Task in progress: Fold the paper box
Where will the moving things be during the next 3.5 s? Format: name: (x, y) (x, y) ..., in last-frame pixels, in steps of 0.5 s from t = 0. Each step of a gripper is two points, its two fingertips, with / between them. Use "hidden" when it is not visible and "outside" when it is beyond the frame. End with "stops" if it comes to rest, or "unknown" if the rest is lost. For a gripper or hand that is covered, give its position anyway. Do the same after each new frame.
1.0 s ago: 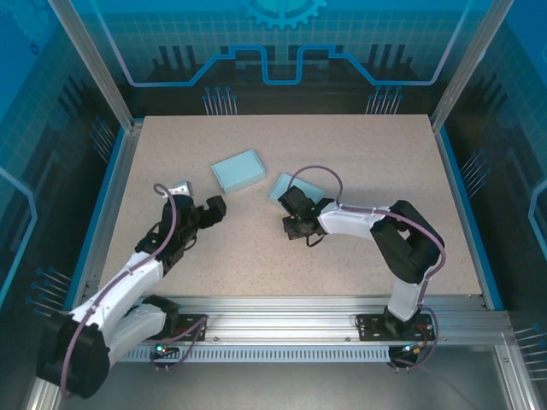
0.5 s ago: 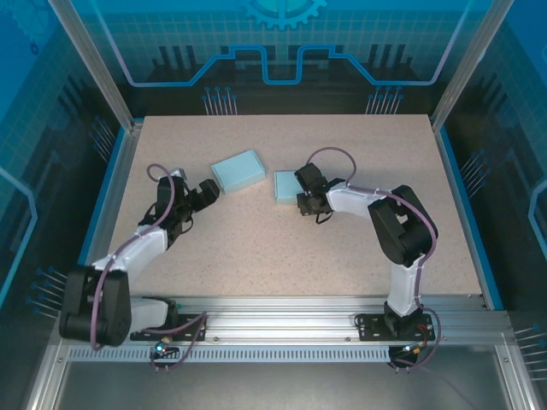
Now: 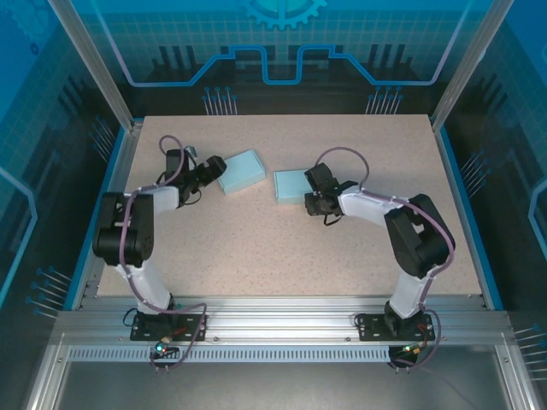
light blue paper box: (238, 172) (249, 167) (253, 166) stops
robot's left gripper: (204, 178)/(222, 165) (226, 162)/(239, 149) (214, 163)/(230, 151) (180, 186)/(207, 185) (184, 192)/(211, 194) stops
robot's right gripper: (312, 205)/(319, 205) (323, 201)/(340, 201) (343, 199)/(375, 199) (367, 208)/(400, 206) (361, 204)/(391, 199) (352, 196)/(380, 192) stops

